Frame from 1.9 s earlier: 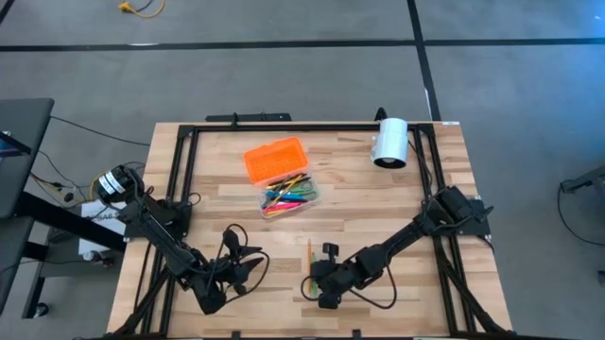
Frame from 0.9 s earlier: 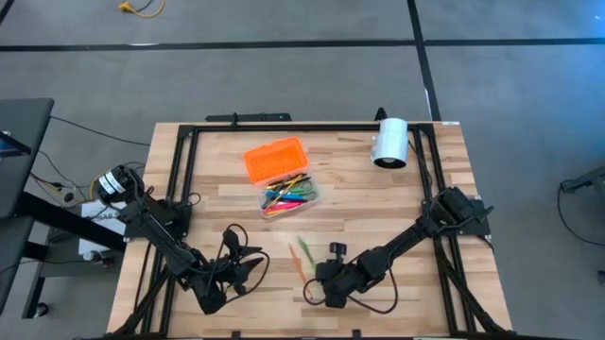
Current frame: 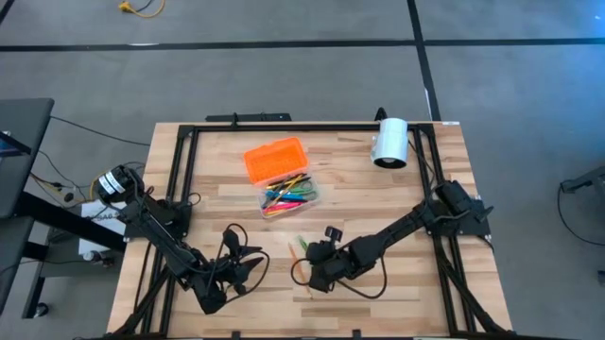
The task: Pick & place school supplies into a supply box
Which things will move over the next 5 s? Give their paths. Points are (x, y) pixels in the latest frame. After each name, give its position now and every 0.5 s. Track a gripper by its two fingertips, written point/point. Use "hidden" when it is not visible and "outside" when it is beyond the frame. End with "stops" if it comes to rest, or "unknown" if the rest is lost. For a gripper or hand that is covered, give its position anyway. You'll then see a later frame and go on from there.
green pen: (309, 257) hidden hidden hidden (319, 258) hidden hidden hidden hidden hidden (323, 226)
robot's right gripper: (309, 258)/(311, 252) (304, 258)/(310, 245) (306, 255)/(311, 244) (320, 259)/(323, 250) (323, 258)/(324, 254) (323, 256)/(323, 255) (326, 259)/(326, 258) (326, 258)/(326, 257) (325, 253)/(325, 252) (324, 245)/(325, 245) (321, 225)/(321, 225)

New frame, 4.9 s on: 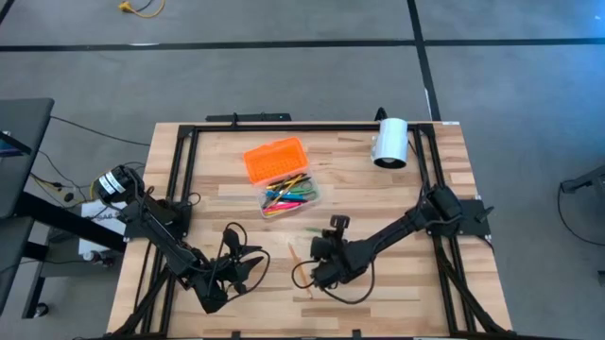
green pen: (327, 233) (308, 196) (296, 193) stops
robot's left gripper: (262, 247)/(264, 256) (262, 247)/(264, 256) (261, 246)/(262, 255) (261, 246)/(262, 255) (264, 248)/(264, 257) (292, 274)/(288, 282) (300, 265)/(295, 272) (301, 267)/(297, 273) (307, 271)/(302, 277) (303, 266)/(299, 272) (300, 266)/(297, 271)
robot's right gripper: (323, 232)/(323, 231) (310, 199)/(310, 199) (297, 193)/(297, 192) (294, 193)/(294, 188) (299, 213)/(300, 205) (329, 240)/(330, 232) (351, 278)/(353, 269) (354, 289)/(356, 280) stops

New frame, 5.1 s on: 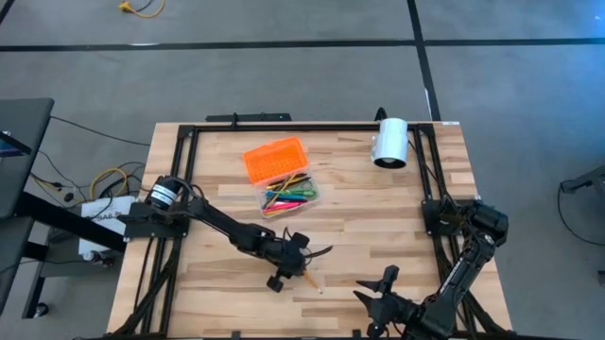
yellow pencil: (302, 270) (301, 271) (300, 272) (300, 273) (300, 272) (302, 271) (302, 267) (300, 261) stops
robot's left gripper: (299, 267)/(297, 271) (296, 271)/(296, 273) (286, 268)/(284, 271) (290, 269)/(288, 272) (296, 270)/(294, 273) (302, 273)/(300, 277) (298, 267)/(297, 269) (296, 257)/(296, 258) (294, 254)/(293, 260) (294, 254)/(293, 258) (294, 253)/(294, 254)

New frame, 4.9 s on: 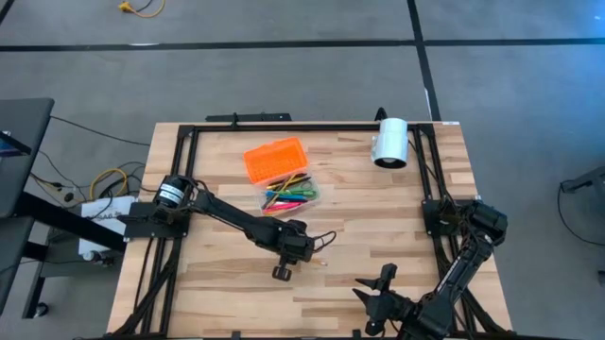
yellow pencil: (299, 258) (297, 254) (293, 250) hidden hidden (286, 185) stops
robot's left gripper: (294, 255)/(293, 255) (295, 247)/(295, 248) (298, 234)/(298, 235) (298, 225)/(298, 225) (291, 208)/(291, 208) (285, 187)/(285, 188) (283, 182)/(284, 187) (265, 176)/(267, 182) (244, 173)/(247, 180) (232, 177)/(236, 183) (236, 176)/(240, 182)
robot's right gripper: (354, 288)/(356, 280) (354, 288)/(356, 280) (354, 288)/(356, 280) (354, 288)/(356, 280) (353, 288)/(356, 280) (354, 289)/(356, 281) (354, 289)/(356, 281) (336, 264)/(340, 256) (300, 241)/(303, 234) (276, 198)/(278, 191) (277, 180)/(280, 174)

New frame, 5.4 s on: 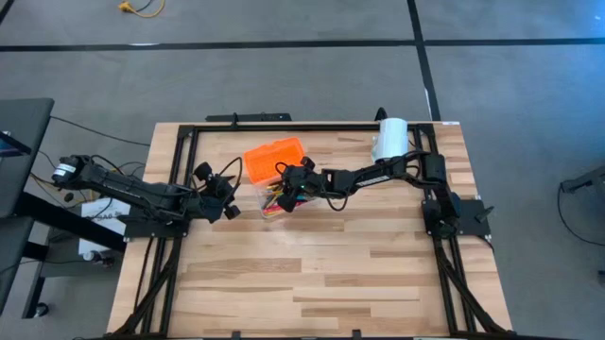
yellow pencil: (286, 187) (286, 187) (287, 190) hidden hidden hidden (319, 242) stops
clear supply box with orange lid: (281, 178) (281, 178) (282, 180) (287, 198) (292, 217) (296, 229) stops
robot's left gripper: (236, 176)/(240, 182) (236, 176)/(240, 182) (236, 176)/(240, 182) (237, 177)/(241, 183) (237, 177)/(241, 183) (237, 178)/(241, 184) (237, 178)/(241, 184) (237, 178)/(241, 184) (238, 183)/(241, 189) (240, 188)/(243, 195) (240, 189)/(243, 195)
robot's right gripper: (278, 182)/(281, 176) (283, 189)/(286, 183) (287, 200)/(289, 193) (293, 214)/(294, 207) (303, 233)/(303, 226) (319, 246)/(317, 239) (314, 245)/(312, 239) (312, 242)/(311, 236) (333, 256)/(333, 249) (345, 255)/(348, 249) (343, 244)/(346, 238)

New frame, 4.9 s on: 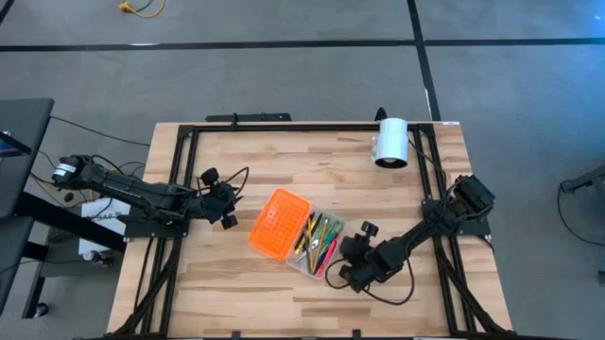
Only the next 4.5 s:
green pen: (327, 239) (324, 234) (321, 229) (316, 224) stops
yellow pencil: (320, 244) (317, 239) (315, 235) (310, 230) stops
clear supply box with orange lid: (297, 233) (293, 232) (290, 230) (285, 227) stops
robot's left gripper: (240, 188)/(243, 195) (240, 190)/(243, 197) (241, 193)/(244, 200) (242, 197)/(244, 204) (242, 200)/(244, 207) (236, 213)/(237, 220) (242, 217)/(243, 223) (244, 218)/(244, 225) stops
robot's right gripper: (343, 246)/(345, 241) (339, 234)/(341, 229) (336, 219)/(338, 214) (329, 207)/(331, 201) (324, 197)/(326, 192) (325, 203)/(326, 197) (328, 215)/(328, 210) (327, 227)/(327, 222) (327, 231)/(327, 227) (327, 231)/(327, 227)

